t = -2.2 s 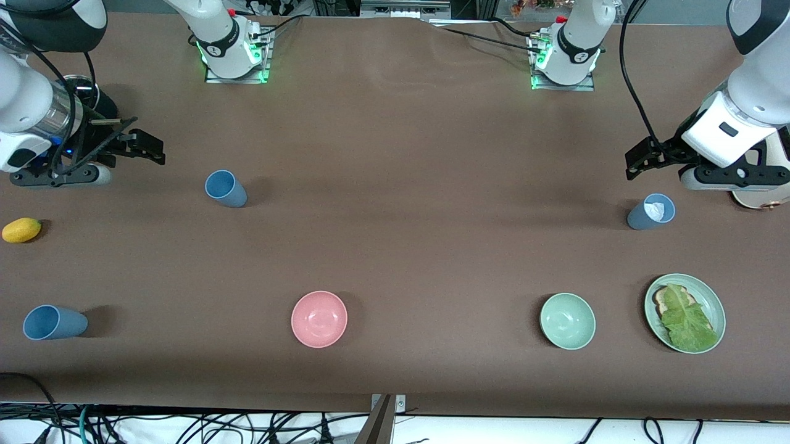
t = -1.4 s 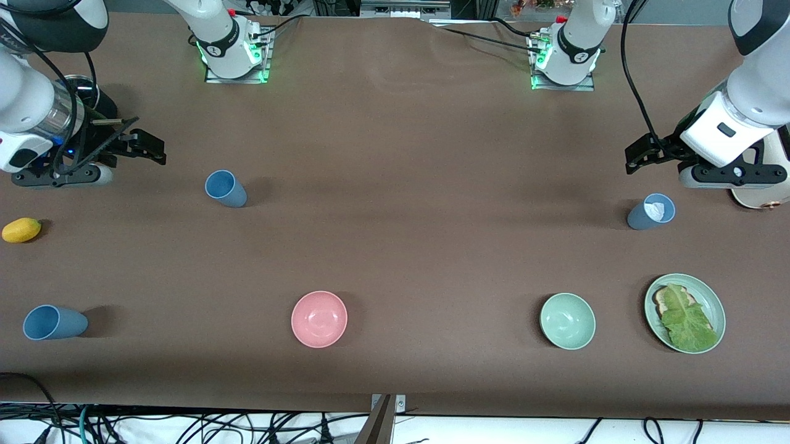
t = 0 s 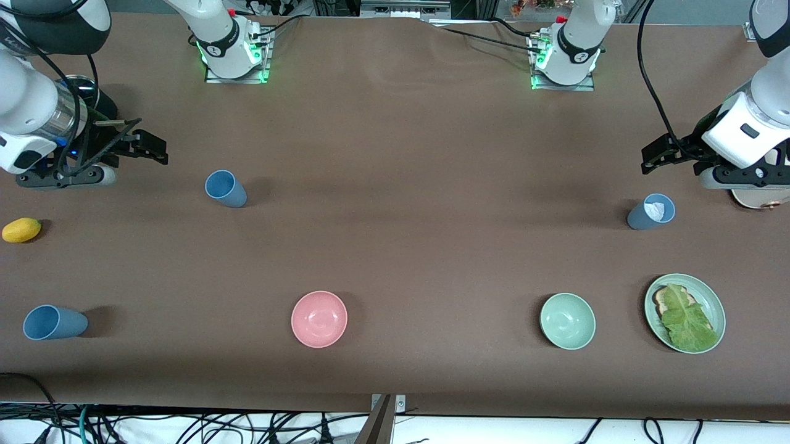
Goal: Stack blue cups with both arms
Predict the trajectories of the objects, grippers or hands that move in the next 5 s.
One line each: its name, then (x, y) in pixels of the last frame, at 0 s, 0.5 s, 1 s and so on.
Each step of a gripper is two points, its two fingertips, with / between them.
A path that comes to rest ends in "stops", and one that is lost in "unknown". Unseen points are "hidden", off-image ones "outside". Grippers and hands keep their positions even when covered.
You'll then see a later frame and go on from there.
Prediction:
robot's right gripper: (119, 163)/(164, 160) (119, 163)/(164, 160) (120, 163)/(165, 160) (147, 173)/(187, 171) (183, 182)/(217, 181) (189, 185)/(222, 184) stops

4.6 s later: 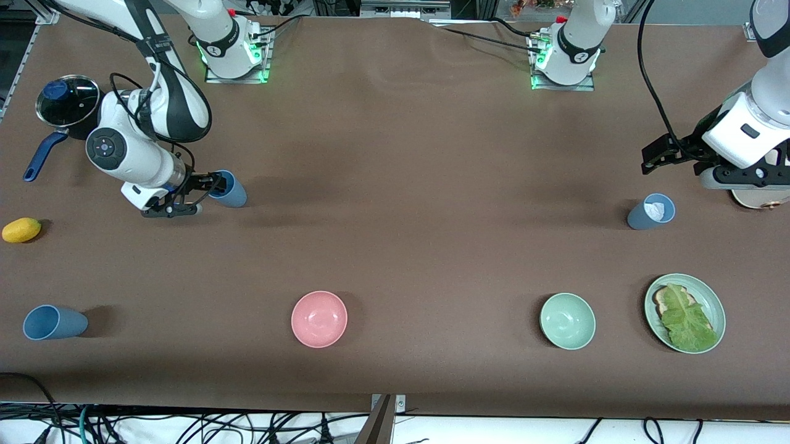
robot's left gripper: (645, 169)/(693, 170) (645, 169)/(693, 170) (645, 169)/(693, 170) (645, 169)/(693, 170) (645, 169)/(693, 170) (645, 169)/(693, 170) (645, 169)/(693, 170) (645, 169)/(693, 170) (654, 180)/(701, 178) (682, 208)/(726, 208) (676, 213)/(715, 214)
robot's right gripper: (188, 191)/(220, 189) (188, 191)/(220, 189) (188, 191)/(220, 189) (188, 191)/(220, 189) (188, 191)/(220, 189) (187, 192)/(220, 190) (172, 194)/(207, 193) (134, 179)/(176, 177) (124, 169)/(168, 166) (141, 182)/(183, 179) (172, 193)/(208, 191)

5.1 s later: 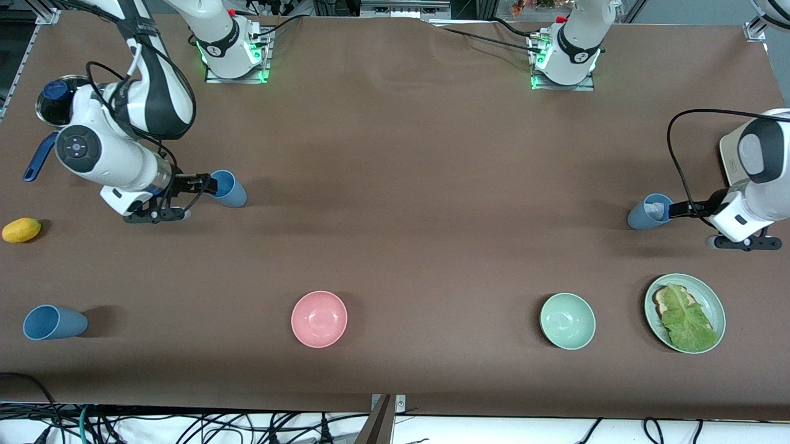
blue cup: (225, 189) (225, 189) (226, 189) (225, 191) (225, 193) (225, 200) (256, 203) (334, 185) (422, 165) (441, 173) (442, 179)
blue cup with white contents: (650, 212) (648, 213) (646, 214) (573, 207) (484, 198) (437, 197) stops
robot's left gripper: (672, 213)/(709, 214) (668, 210)/(688, 212) (659, 215)/(660, 215) (612, 219)/(612, 219) (491, 198)/(491, 198) (448, 195)/(451, 195) (435, 199)/(463, 198) (517, 204)/(558, 199) (601, 183)/(649, 186) (629, 175)/(679, 181) (632, 169)/(680, 174)
robot's right gripper: (177, 193)/(212, 191) (187, 191)/(220, 189) (190, 193)/(223, 191) (195, 194)/(221, 193) (204, 195)/(215, 194) (207, 201)/(209, 201) (233, 206)/(235, 206) (314, 183)/(316, 183) (412, 154)/(414, 155) (426, 165)/(428, 166) (425, 169)/(427, 170)

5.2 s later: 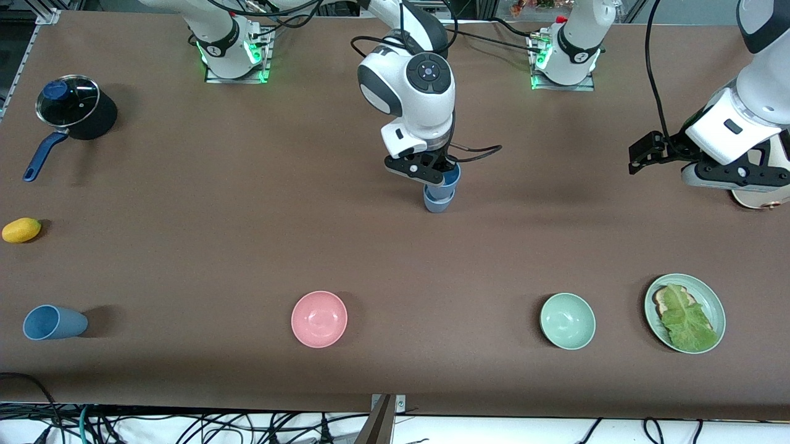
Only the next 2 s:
robot's right gripper: (426, 171)/(428, 172) (419, 172)/(437, 178) (360, 189)/(397, 200) (239, 198)/(284, 200) (139, 174)/(186, 172)

